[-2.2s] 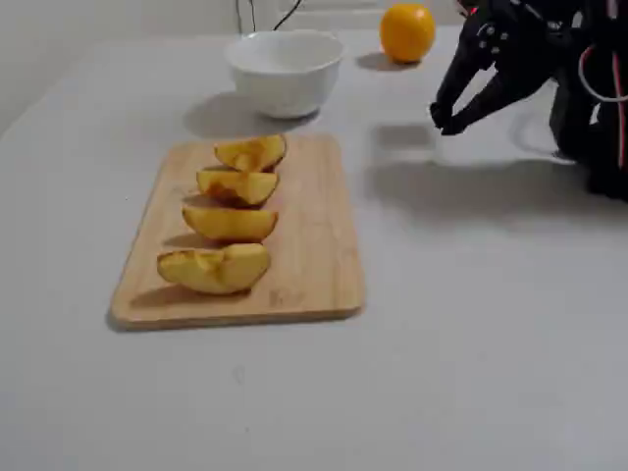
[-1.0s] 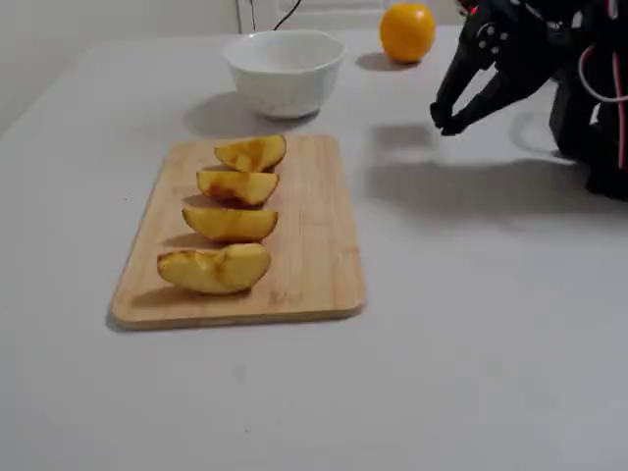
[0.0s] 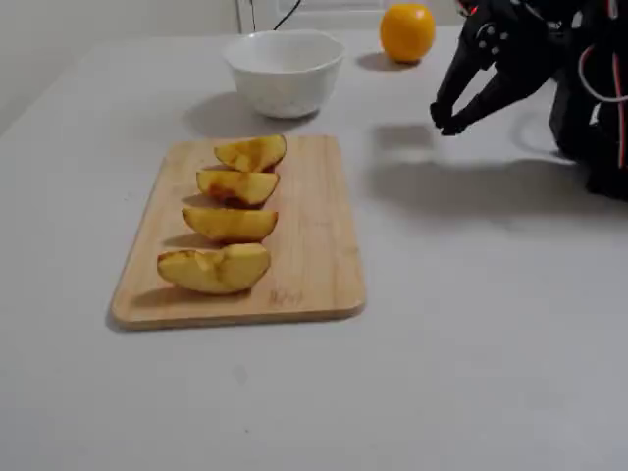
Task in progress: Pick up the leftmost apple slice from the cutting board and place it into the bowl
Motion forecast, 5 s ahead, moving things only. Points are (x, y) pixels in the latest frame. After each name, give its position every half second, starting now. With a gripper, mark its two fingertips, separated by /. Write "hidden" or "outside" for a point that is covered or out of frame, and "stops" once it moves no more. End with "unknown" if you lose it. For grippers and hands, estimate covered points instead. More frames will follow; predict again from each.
apple slice: (214, 269) (214, 269) (214, 269) (214, 269) (214, 269) (214, 269) (219, 257) (210, 210) (196, 170) hidden (280, 51)
black robot gripper: (438, 125)/(444, 132) (438, 125)/(444, 132) (422, 125)/(435, 132) (373, 110)/(386, 110) (256, 175)/(281, 161) (199, 251)/(242, 219) (222, 281)/(254, 244) (214, 241)/(250, 205) (197, 201)/(243, 165) outside (255, 45)/(287, 50)

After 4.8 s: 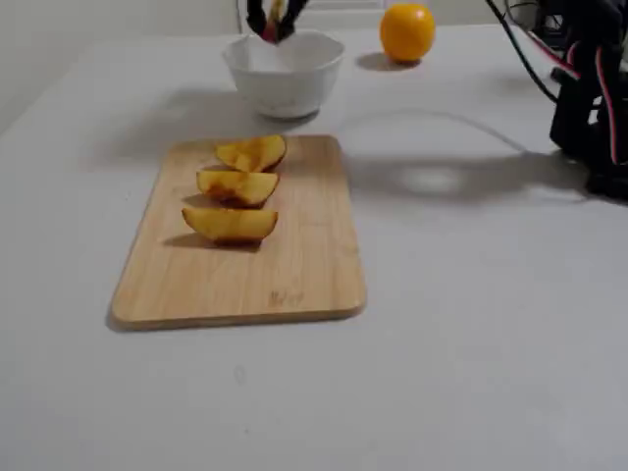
apple slice: (274, 19) (278, 69) (270, 71) stops
black robot gripper: (260, 32)/(282, 37) (258, 38)/(288, 43) (265, 19)/(286, 22) outside outside (436, 133)/(443, 141) stops

